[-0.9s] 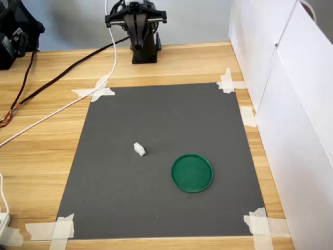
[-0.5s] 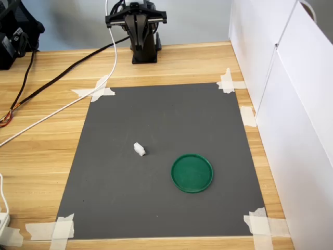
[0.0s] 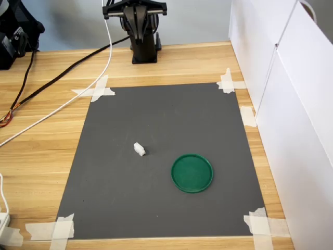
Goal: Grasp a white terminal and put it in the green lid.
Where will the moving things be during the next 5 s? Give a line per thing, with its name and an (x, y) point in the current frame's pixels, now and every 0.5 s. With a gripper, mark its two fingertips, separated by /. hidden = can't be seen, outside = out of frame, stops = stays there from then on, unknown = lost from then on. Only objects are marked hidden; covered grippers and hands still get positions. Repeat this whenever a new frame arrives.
white terminal: (139, 149) (139, 149) (139, 149) (139, 149) (139, 149) (139, 149) (139, 149) (139, 149) (139, 149) (140, 150) (146, 151)
gripper: (141, 42)/(141, 42) (135, 66)/(135, 66) (133, 83)/(133, 83) (134, 91)/(125, 96) (146, 85)/(116, 101) (148, 87)/(120, 108) (143, 108)/(120, 128) (147, 123)/(124, 144) (148, 135)/(127, 155) (146, 141)/(131, 156) (142, 146)/(138, 149)

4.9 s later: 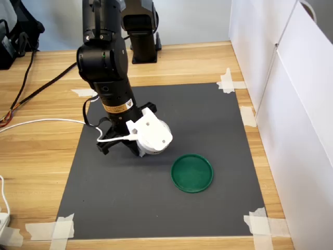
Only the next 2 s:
white terminal: (140, 150) (169, 156) (190, 162) (186, 166) (186, 165)
gripper: (141, 148)/(138, 151) (179, 138)/(176, 142) (191, 159)/(188, 163) (194, 158)/(183, 172) (197, 116)/(187, 123)

